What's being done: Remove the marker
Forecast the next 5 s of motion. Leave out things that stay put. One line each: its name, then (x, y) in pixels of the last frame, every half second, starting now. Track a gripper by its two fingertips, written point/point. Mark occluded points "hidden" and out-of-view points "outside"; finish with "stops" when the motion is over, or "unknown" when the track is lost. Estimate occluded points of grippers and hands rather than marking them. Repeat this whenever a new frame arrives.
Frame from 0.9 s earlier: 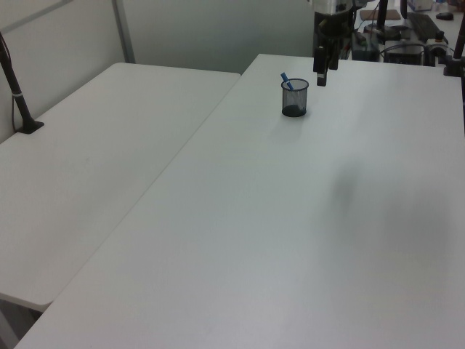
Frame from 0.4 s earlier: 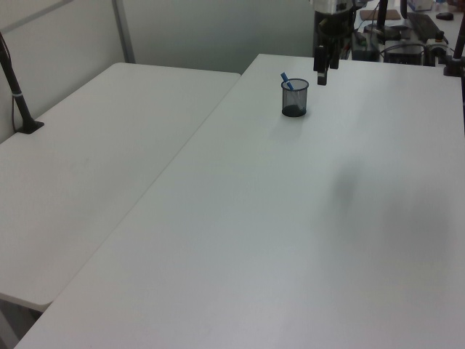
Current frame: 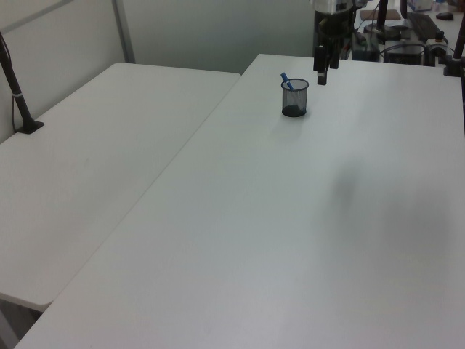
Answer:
blue and white marker: (294, 92) (294, 92) (294, 92) (294, 92) (294, 92) (294, 92) (294, 92) (294, 92) (292, 88) (290, 65) (292, 64)
gripper: (334, 69)/(323, 84) (329, 57)/(316, 70) (321, 52)/(305, 63) (309, 58)/(293, 68) (303, 62)/(286, 72) (297, 65)/(281, 74) (289, 73)/(278, 80) (283, 76)/(279, 78) (282, 73)/(278, 75) (280, 45)/(276, 47) (280, 41)/(277, 43)

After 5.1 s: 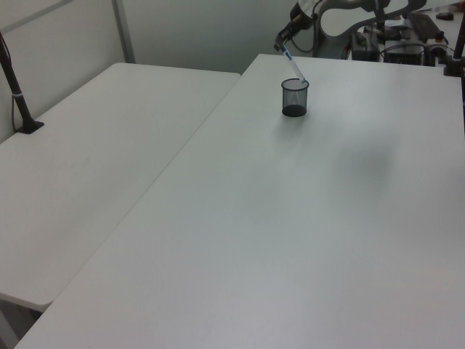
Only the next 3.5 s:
blue and white marker: (293, 65) (294, 88) (290, 117) (287, 142) stops
gripper: (279, 45)/(276, 48) (275, 74)/(273, 77) (268, 107)/(267, 110) (267, 126)/(265, 131) (265, 104)/(258, 120) (306, 73)/(300, 90) (344, 52)/(337, 69) (351, 52)/(344, 69)

